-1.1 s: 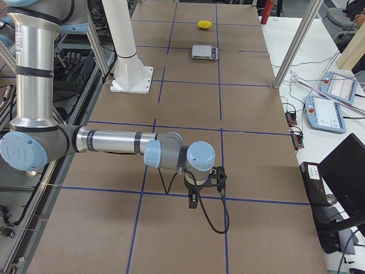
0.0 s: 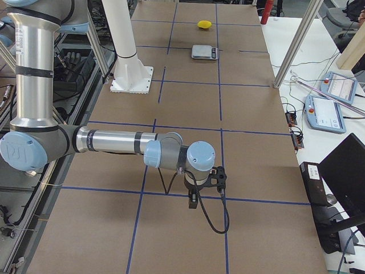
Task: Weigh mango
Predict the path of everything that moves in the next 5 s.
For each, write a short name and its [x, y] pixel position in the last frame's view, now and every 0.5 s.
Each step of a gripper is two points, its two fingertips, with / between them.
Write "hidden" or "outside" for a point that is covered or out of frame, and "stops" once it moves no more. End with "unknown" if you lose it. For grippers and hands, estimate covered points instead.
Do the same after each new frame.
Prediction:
yellow mango: [205, 25] [205, 25] [205, 25] [205, 25] [205, 24] [205, 23] [205, 24] [205, 28] [205, 32] [204, 37] [203, 42]
right gripper: outside [204, 13]/[204, 11] [204, 18]/[204, 15] [204, 23]/[204, 21] [204, 26]/[204, 24] [204, 26]/[204, 24] [204, 27]/[204, 25] [205, 31]/[205, 29] [206, 35]/[206, 33] [206, 38]/[206, 35] [207, 40]/[207, 37]

